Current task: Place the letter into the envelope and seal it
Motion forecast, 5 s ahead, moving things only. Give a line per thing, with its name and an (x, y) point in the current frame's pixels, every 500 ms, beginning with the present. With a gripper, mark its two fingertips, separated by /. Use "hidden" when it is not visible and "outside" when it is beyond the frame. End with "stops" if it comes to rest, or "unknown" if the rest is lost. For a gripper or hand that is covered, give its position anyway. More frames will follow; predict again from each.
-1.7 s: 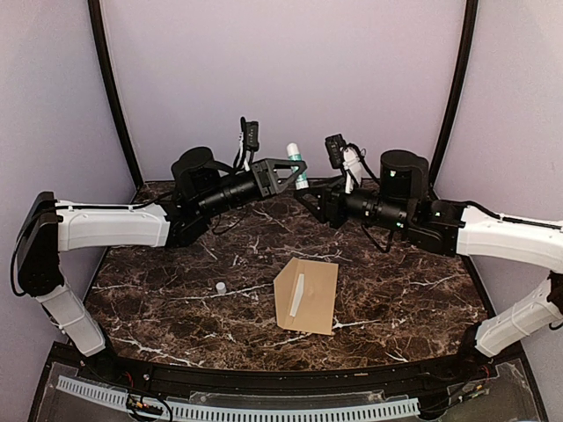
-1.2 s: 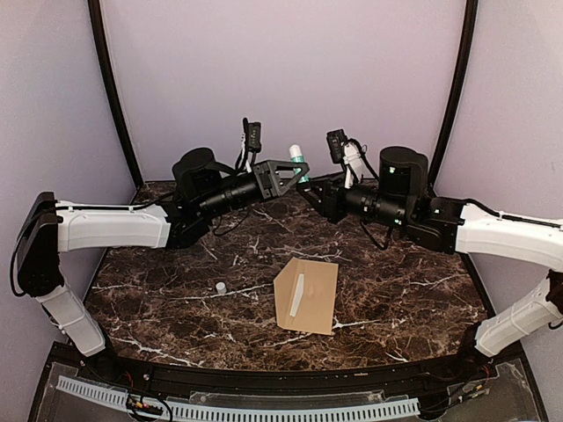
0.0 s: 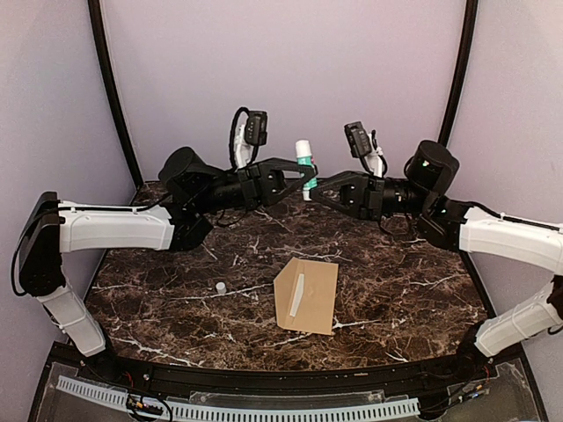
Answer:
green and white glue stick: (307, 171) (308, 170) (307, 165) (304, 159) (304, 157) (302, 157) (300, 160) (315, 166) (314, 178) (316, 182) (318, 183)
robot's left gripper: (316, 172)/(313, 174) (318, 172)/(319, 170) (311, 166)/(312, 161) (309, 159)/(310, 154) (309, 159)/(310, 153) (306, 161)/(307, 155) (302, 168)/(303, 158) (300, 165)/(301, 156) (310, 163)/(310, 159) (313, 167)/(314, 162) (315, 169)/(316, 164)
robot's right gripper: (310, 192)/(308, 190) (307, 202)/(323, 178) (303, 194)/(335, 174) (304, 181)/(331, 169) (298, 173)/(321, 163) (296, 168)/(306, 164) (297, 170)/(306, 166) (313, 176)/(321, 171) (309, 186)/(317, 181) (301, 191)/(320, 178) (303, 184)/(316, 175)

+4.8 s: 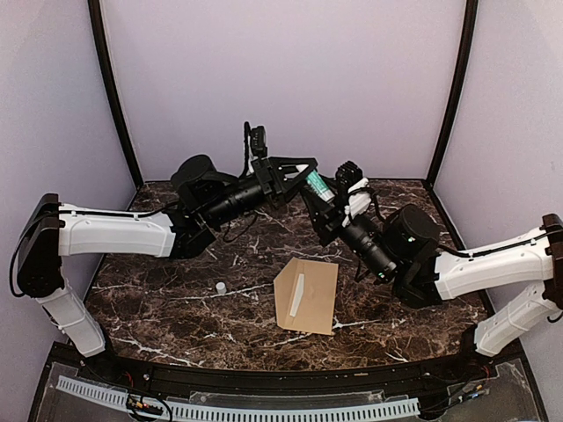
green and white glue stick: (318, 184) (318, 182) (318, 182) (339, 181) (339, 228) (339, 260) (335, 276) (321, 286) (312, 295) (312, 280) (310, 288)
robot's left gripper: (315, 168)/(315, 163) (316, 169)/(316, 164) (315, 171)/(316, 164) (288, 206)/(298, 201) (263, 261)/(282, 263) (269, 289)/(285, 292) (282, 294)/(292, 295) (289, 294)/(290, 294) stops
robot's right gripper: (300, 188)/(315, 178) (305, 182)/(315, 175) (307, 180)/(316, 175) (331, 183)/(340, 180) (334, 230)/(342, 227) (336, 261)/(342, 257) (332, 276)/(339, 272) (317, 292)/(322, 288) (310, 303)/(315, 299) (313, 288)/(319, 284) (312, 291)/(318, 287)

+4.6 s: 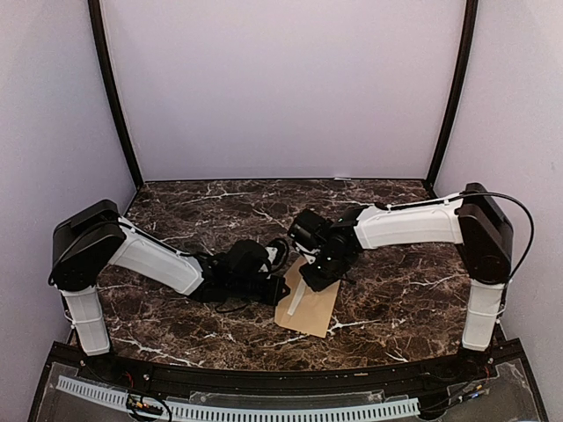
green and white glue stick: (312, 278) (310, 290) (310, 294) (313, 287) (311, 296) (310, 279) (310, 294) (314, 293) (315, 277) (316, 287) (319, 300)
robot's right gripper: (315, 284)/(321, 281) (310, 294)/(316, 291) (309, 300)/(315, 297) (313, 290)/(319, 286) (308, 308)/(314, 305) (313, 286)/(319, 283) (305, 304)/(310, 301) (314, 300)/(320, 296) (313, 281)/(319, 278) (314, 292)/(320, 289) (316, 312)/(322, 309)

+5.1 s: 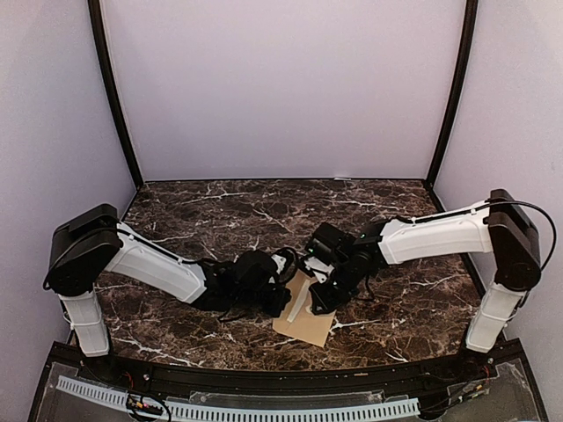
green and white glue stick: (319, 302) (321, 283) (319, 277) (318, 301) (324, 285) (320, 277) (318, 294) (319, 302) (338, 265) (364, 279) (360, 286)
brown paper envelope: (306, 306) (308, 297) (311, 297) (310, 301) (310, 295) (311, 295) (311, 299) (310, 299) (307, 295) (298, 293) (295, 294)
robot's left gripper: (288, 297)/(289, 297) (290, 295)/(290, 295) (291, 294)/(291, 294) (290, 293)/(291, 293) (292, 293)/(293, 294) (293, 293)/(294, 294) (291, 292)/(292, 292) (291, 292)/(291, 292) (287, 290)/(287, 290) (277, 291)/(278, 291) (268, 293)/(276, 294)
robot's right gripper: (316, 310)/(322, 307) (317, 288)/(323, 285) (316, 282)/(322, 279) (312, 311)/(318, 308) (320, 289)/(327, 287) (313, 282)/(319, 279) (312, 301)/(318, 298) (312, 310)/(318, 308) (334, 264)/(342, 263) (361, 279)/(368, 278) (355, 284)/(362, 283)

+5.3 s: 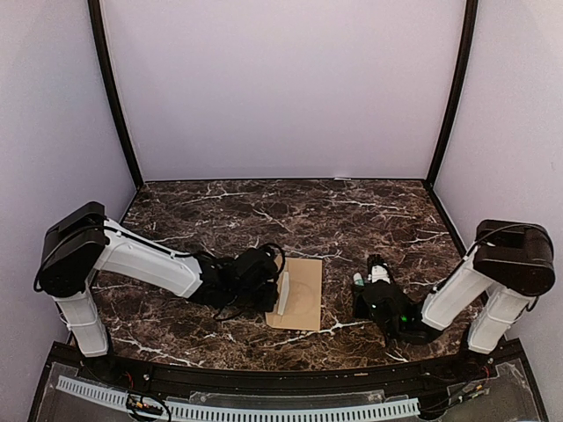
robot's left gripper: (266, 294)/(278, 296) (260, 271)/(273, 273) (237, 272)/(241, 272) (259, 279)/(262, 280) (281, 277)/(283, 278) (296, 287)/(298, 288) (296, 289)/(297, 289) (287, 288)/(288, 289) (286, 293)/(287, 293) stops
robot's right gripper: (352, 285)/(364, 284) (343, 260)/(355, 259) (315, 275)/(315, 275) (309, 292)/(309, 291) (307, 291)/(308, 291) (308, 291)/(308, 291) (308, 290)/(308, 290) (295, 281)/(295, 281) (291, 282)/(291, 282) stops

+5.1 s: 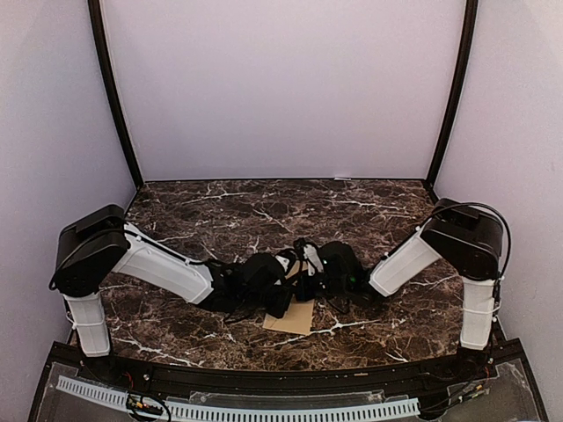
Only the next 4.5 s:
brown paper envelope: (291, 297) (291, 298) (293, 307) (289, 310) (289, 310) (289, 310) (293, 313) stops
robot's left gripper: (289, 299)/(290, 299) (274, 310)/(275, 310) (266, 305)/(266, 306) (265, 302)/(266, 302) (285, 301)/(285, 302) stops
robot's right gripper: (287, 283)/(287, 283) (289, 284)/(289, 284) (295, 294)/(295, 294) (296, 296)/(296, 296) (296, 296)/(296, 296) (295, 298)/(295, 298) (291, 307)/(291, 307) (287, 310)/(287, 310) (293, 308)/(293, 308) (287, 306)/(287, 306)

